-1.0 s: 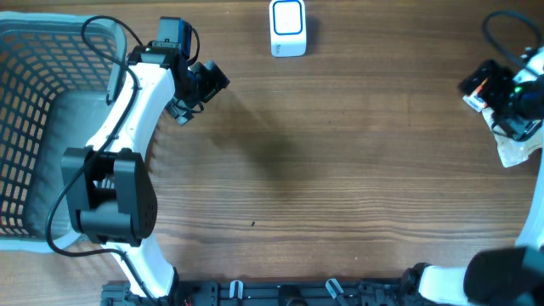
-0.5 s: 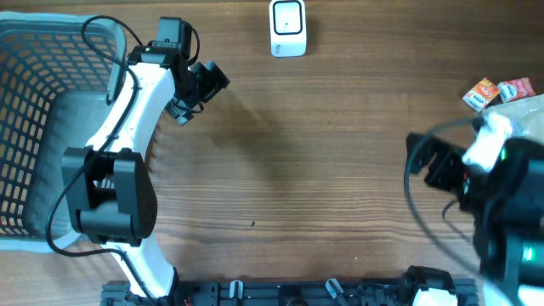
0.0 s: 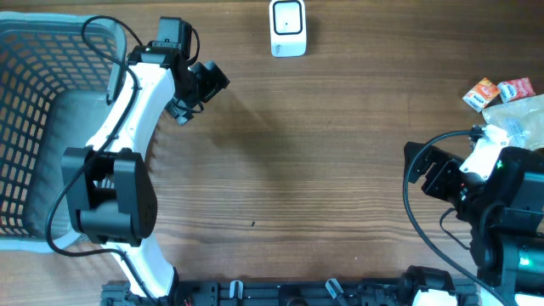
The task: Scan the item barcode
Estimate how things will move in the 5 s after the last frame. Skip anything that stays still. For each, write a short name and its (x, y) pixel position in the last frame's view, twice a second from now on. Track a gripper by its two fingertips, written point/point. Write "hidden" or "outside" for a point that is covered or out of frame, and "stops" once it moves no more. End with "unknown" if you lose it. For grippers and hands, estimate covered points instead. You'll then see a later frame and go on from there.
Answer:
robot's left gripper: (194, 113)/(224, 87) (194, 113)/(224, 87) (194, 113)/(224, 87) (194, 113)/(224, 87) (194, 113)/(224, 87) (194, 113)/(224, 87) (186, 114)/(217, 89) (198, 88)/(238, 75) (180, 125)/(223, 119) (153, 152)/(198, 153) (156, 172)/(199, 174)
robot's right gripper: (407, 145)/(448, 159) (390, 158)/(431, 162) (381, 160)/(423, 152) (391, 156)/(437, 154) stops

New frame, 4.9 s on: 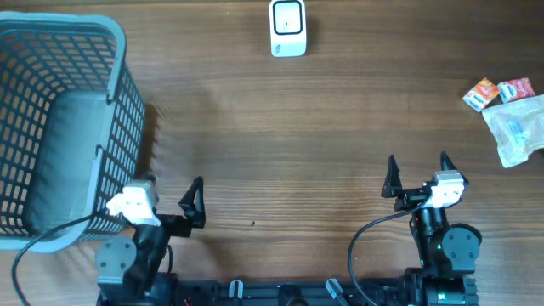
robot's left gripper: (154, 176)/(197, 178) (150, 170)/(191, 168) (149, 159)/(193, 162) (139, 162)/(184, 161) (135, 162)/(181, 162) stops

